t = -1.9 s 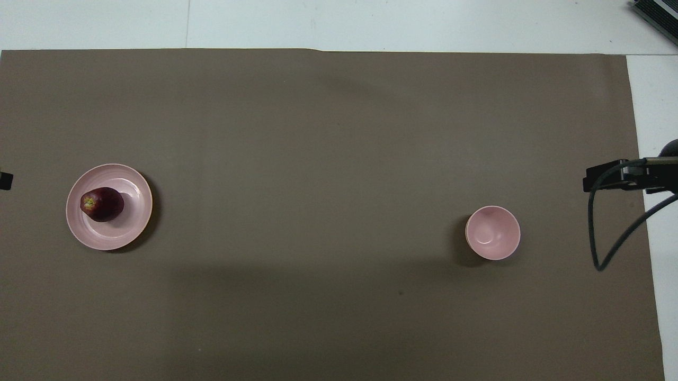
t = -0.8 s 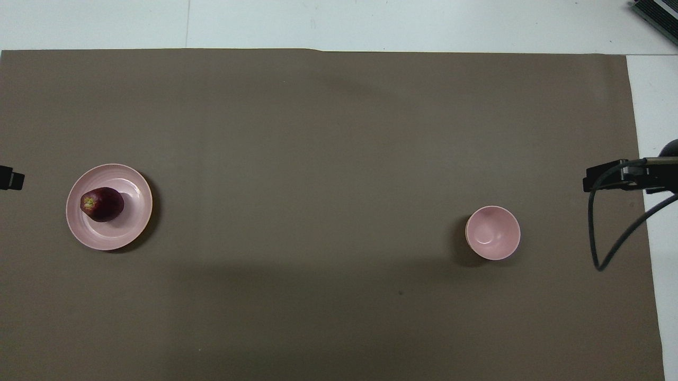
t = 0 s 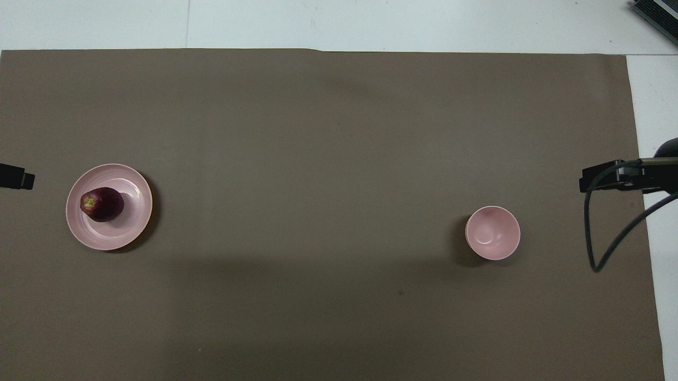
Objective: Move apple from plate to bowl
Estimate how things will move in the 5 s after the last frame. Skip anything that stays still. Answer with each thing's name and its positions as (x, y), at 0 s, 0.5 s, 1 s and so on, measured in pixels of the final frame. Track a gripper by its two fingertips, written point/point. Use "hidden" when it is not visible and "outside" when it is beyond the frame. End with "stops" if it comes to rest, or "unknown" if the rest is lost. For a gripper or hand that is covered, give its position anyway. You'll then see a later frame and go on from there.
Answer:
dark red apple: (102, 204) (102, 204) (102, 204) (102, 204) (100, 204) (110, 193) (151, 182) (191, 182) (294, 190) (313, 193) (317, 195)
robot's left gripper: (24, 176)/outside (60, 170)/(5, 165) (81, 184)/(34, 181) (107, 196)/(66, 194) (104, 195)/(75, 194) (103, 177)/(74, 175) (175, 171)/(150, 172) (254, 172)/(231, 176) (309, 179)/(285, 182) (325, 183)/(300, 186) (324, 181)/(300, 184)
robot's right gripper: (642, 186)/(584, 185) (619, 191)/(566, 189) (544, 203)/(499, 193) (487, 207)/(450, 186) (460, 213)/(427, 184) (433, 215)/(403, 182) (402, 214)/(378, 177) (368, 212)/(349, 172) (343, 202)/(327, 162) (334, 208)/(318, 168) (326, 210)/(311, 170)

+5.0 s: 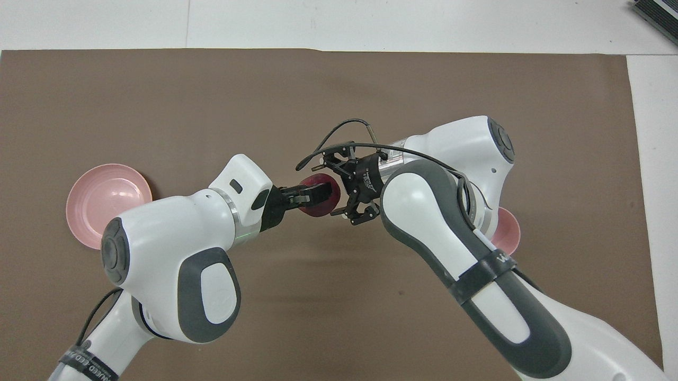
dark red apple: (317, 195) (324, 190) (331, 185) (337, 181) (356, 190) (436, 198) (485, 215) (494, 232) stops
robot's left gripper: (324, 181)/(300, 184) (324, 179)/(297, 183) (304, 168)/(267, 173) (203, 161)/(156, 155) (109, 150)/(48, 141) (66, 160)/(1, 151) (49, 164)/outside (42, 165)/outside stops
robot's right gripper: (326, 210)/(311, 170) (322, 207)/(310, 177) (324, 201)/(313, 171) (357, 193)/(339, 167) (397, 192)/(369, 181) (457, 184)/(428, 183) (499, 207)/(472, 210) (503, 224)/(477, 227) (514, 202)/(475, 206) (571, 180)/(524, 182) (622, 179)/(565, 176)

